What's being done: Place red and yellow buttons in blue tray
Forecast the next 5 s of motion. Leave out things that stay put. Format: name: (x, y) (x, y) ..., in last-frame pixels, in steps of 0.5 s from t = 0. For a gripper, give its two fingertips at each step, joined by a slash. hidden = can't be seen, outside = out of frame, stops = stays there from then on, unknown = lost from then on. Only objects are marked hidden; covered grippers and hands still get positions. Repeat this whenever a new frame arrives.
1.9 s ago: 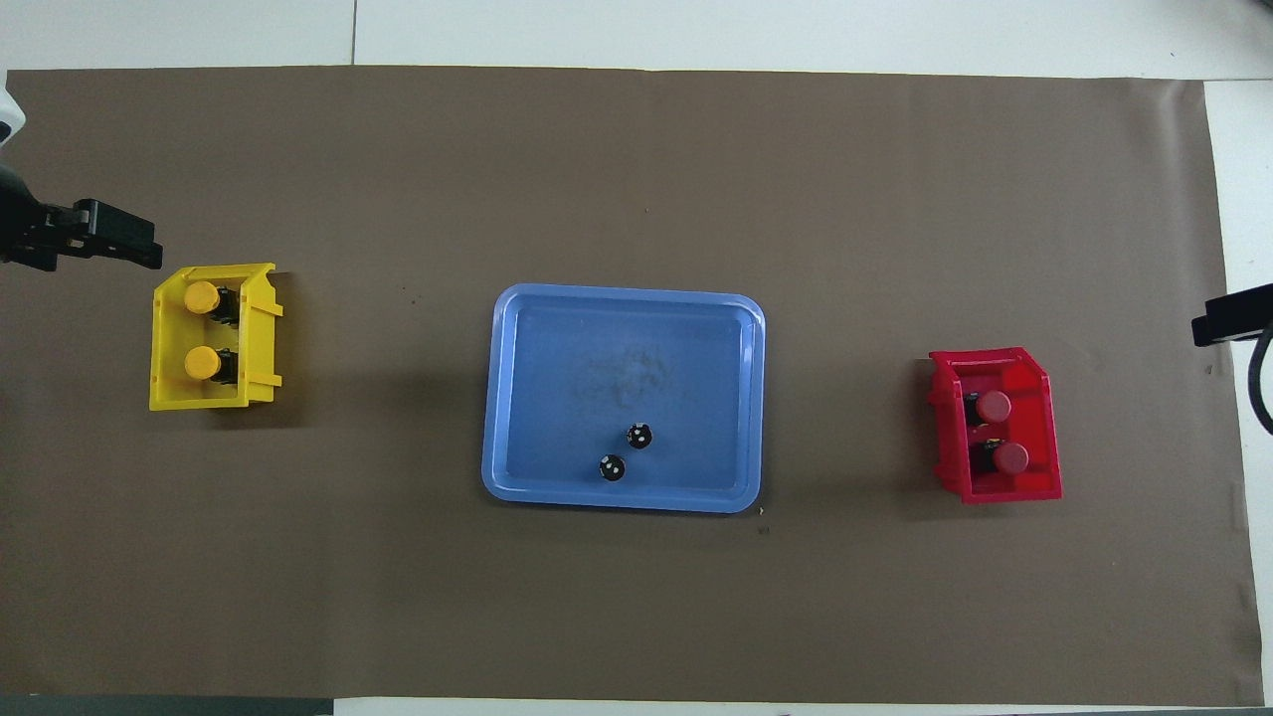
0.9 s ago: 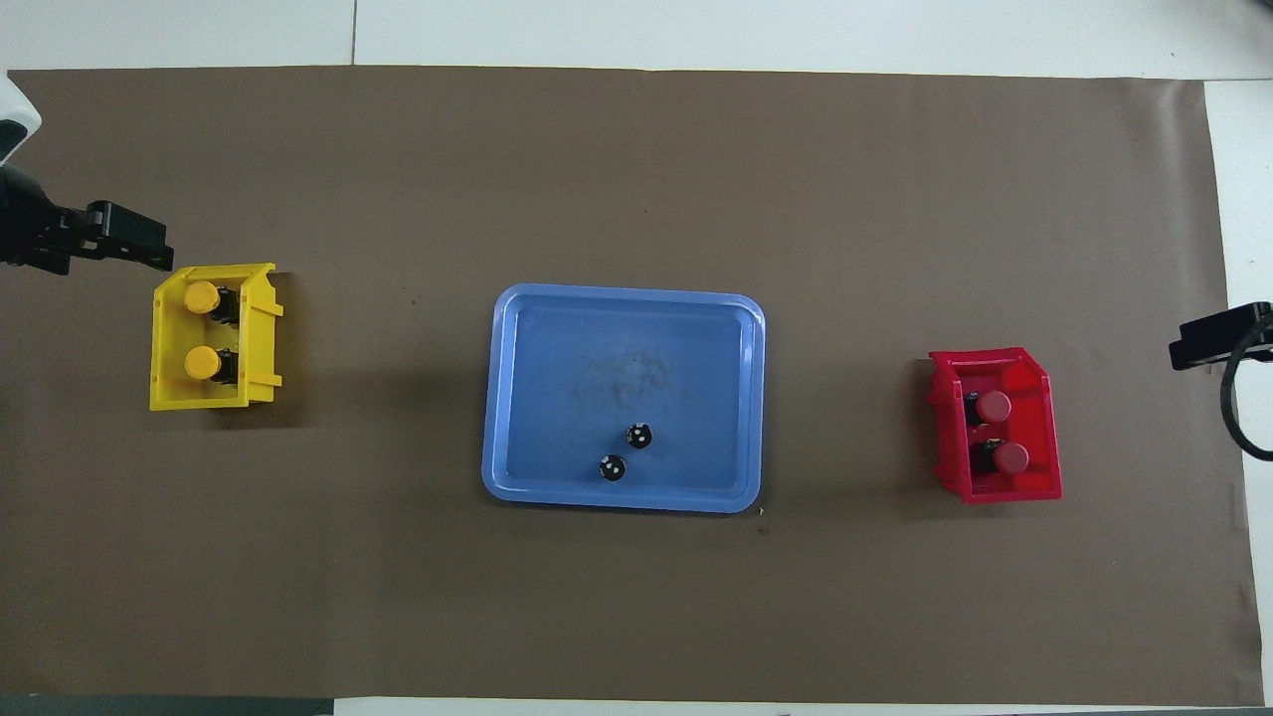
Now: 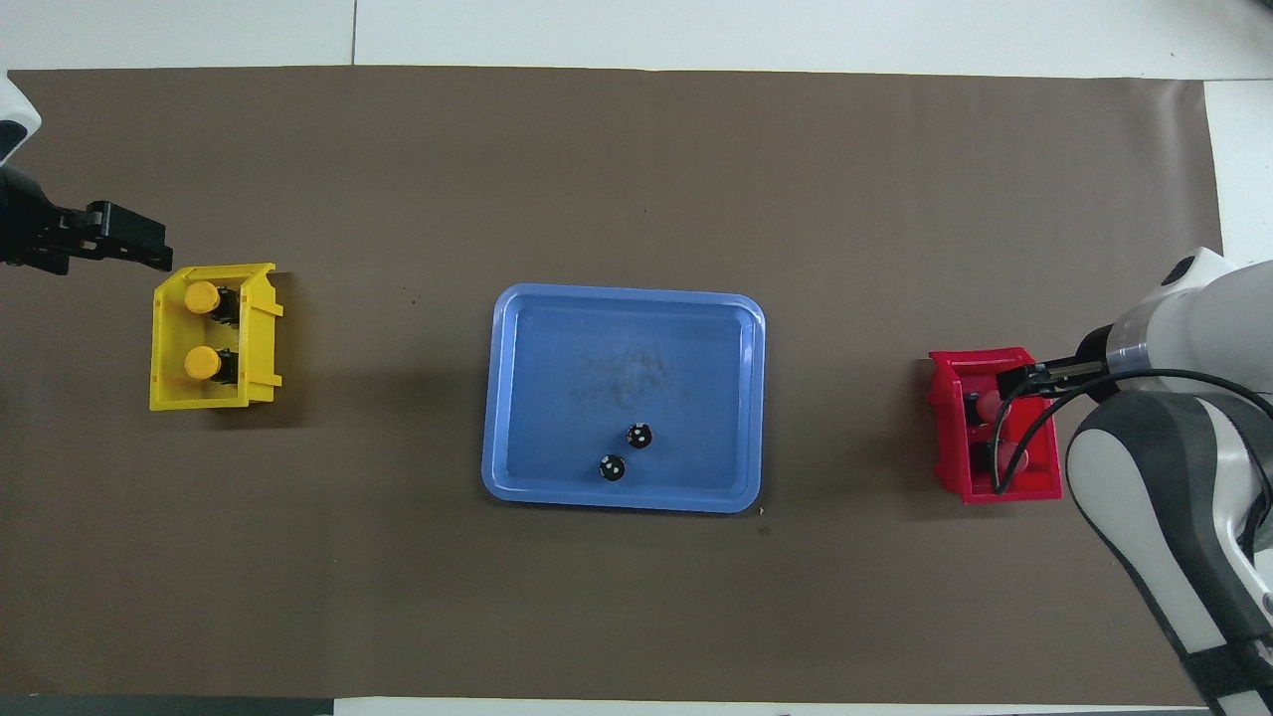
red push button: (989, 408) (989, 408) (989, 408) (989, 408) (989, 408) (989, 408) (1028, 400) (956, 334) (778, 322) hidden hidden
robot's left gripper: (161, 259)/(63, 263) (161, 260)/(63, 263) (163, 262)/(65, 266) (172, 269)/(76, 274) (178, 283)/(83, 289) (181, 290)/(87, 296) (178, 287)/(84, 293) (212, 277)/(133, 281) (211, 280)/(153, 285) (226, 295)/(172, 299) (212, 289)/(179, 291)
robot's right gripper: (1076, 380)/(1006, 388) (1044, 385)/(985, 390) (1036, 391)/(979, 395) (1027, 395)/(972, 400) (1021, 394)/(970, 398) (1008, 396)/(976, 399) (1037, 384)/(1002, 388) (968, 315)/(928, 320) (736, 322)/(700, 321) (663, 355)/(630, 353) (666, 367)/(631, 365)

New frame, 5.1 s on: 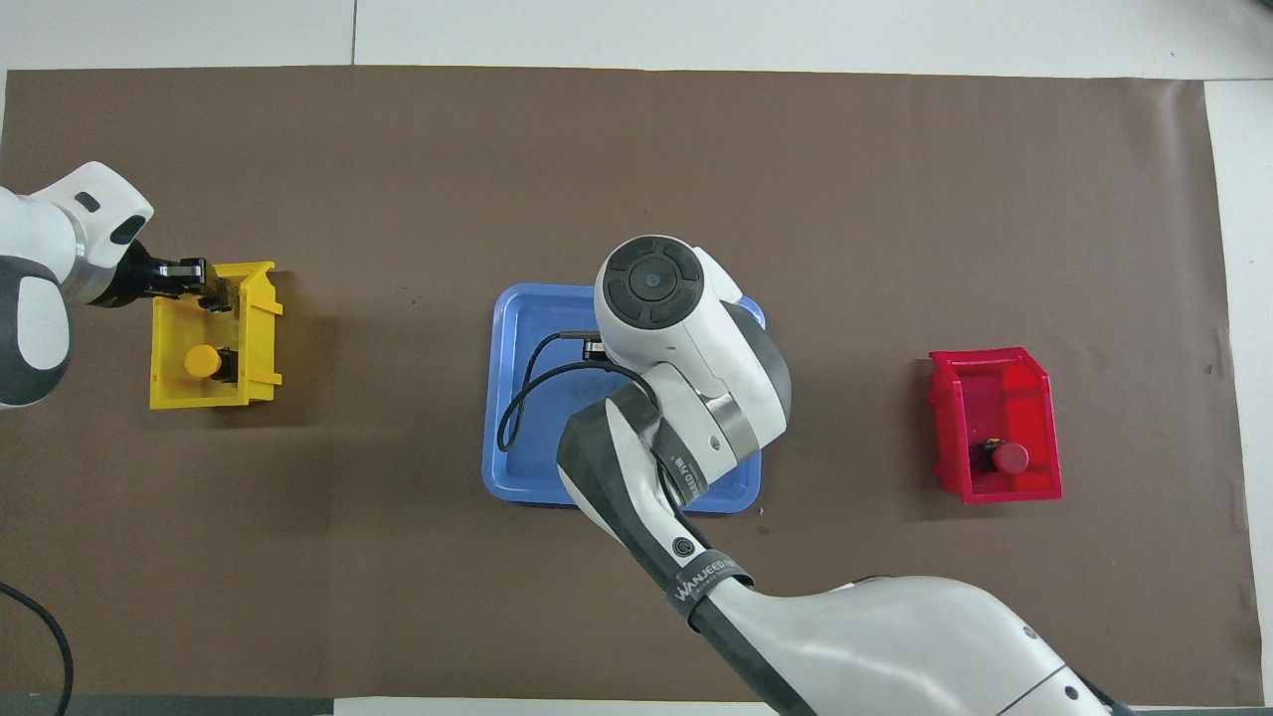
red push button: (1002, 457) (1002, 457) (1002, 457) (1002, 457) (1002, 457) (1002, 457) (1002, 457) (1002, 457) (1012, 452) (999, 374) hidden
yellow push button: (201, 294) (195, 280) (423, 324) (560, 380) (577, 384) stops
robot's left gripper: (208, 286)/(175, 289) (210, 266)/(171, 269) (447, 313)/(411, 318) (572, 368)/(539, 372) (592, 372)/(560, 377) (607, 367)/(540, 377) (463, 307)/(385, 324) (261, 289)/(179, 298) (222, 312)/(156, 318) (227, 346)/(164, 352) (225, 354)/(169, 360)
robot's right gripper: (667, 366)/(631, 364) (774, 312)/(696, 311) (1016, 378)/(930, 385) (1066, 408)/(1003, 419) (1036, 428)/(986, 438) (1027, 438)/(978, 448) (1023, 447)/(977, 457) (1024, 454)/(981, 462) (1020, 453)/(988, 459) (995, 360)/(958, 364) (765, 353)/(731, 353)

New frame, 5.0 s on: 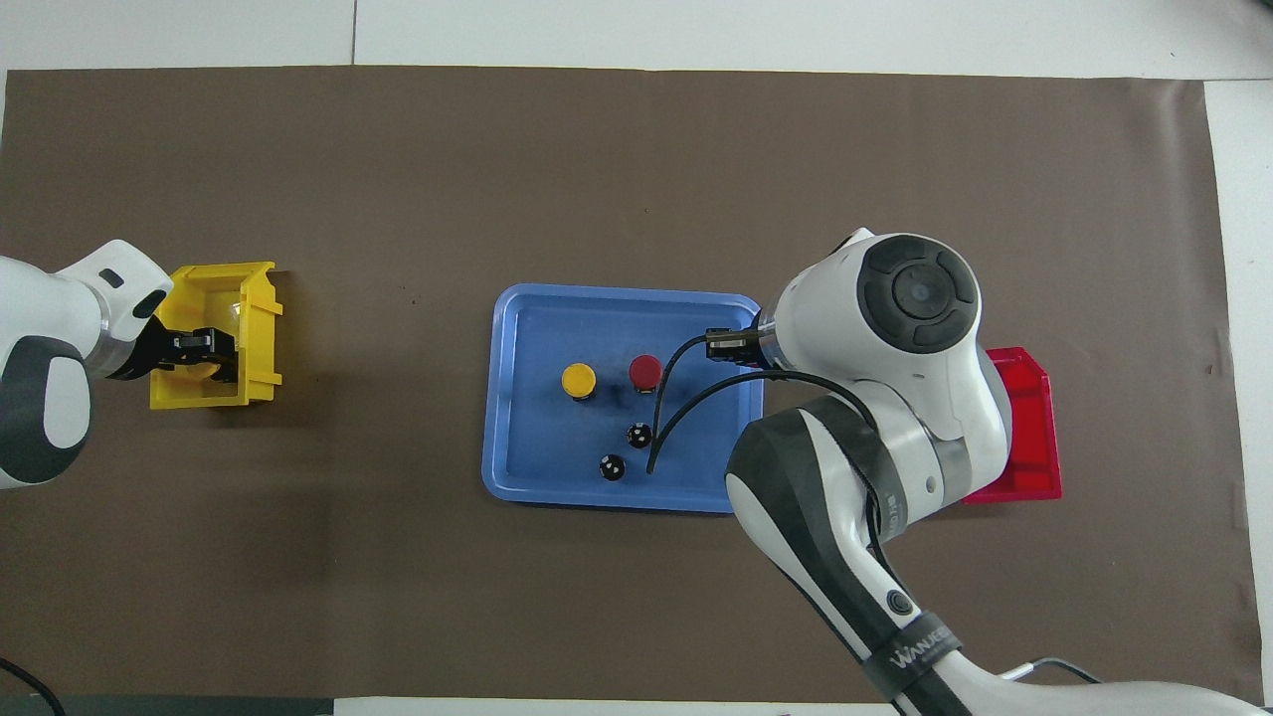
yellow push button: (209, 364) (209, 362) (217, 327) (362, 331) (504, 367) hidden hidden hidden hidden hidden (537, 382)
robot's left gripper: (225, 354)/(169, 359) (220, 358)/(187, 361) (153, 311)/(114, 316) (375, 317)/(339, 323) (532, 363)/(498, 370) (540, 377)/(508, 383) (547, 376)/(516, 382) (551, 375)/(507, 383) (550, 370)/(506, 378) (539, 362)/(488, 372) (429, 332)/(338, 337)
robot's right gripper: (767, 352)/(732, 353) (751, 353)/(719, 353) (730, 369)/(698, 370) (801, 331)/(724, 332) (983, 297)/(887, 285) (1216, 291)/(1100, 277) outside/(1217, 348) outside/(1177, 347) outside/(1163, 343) stops

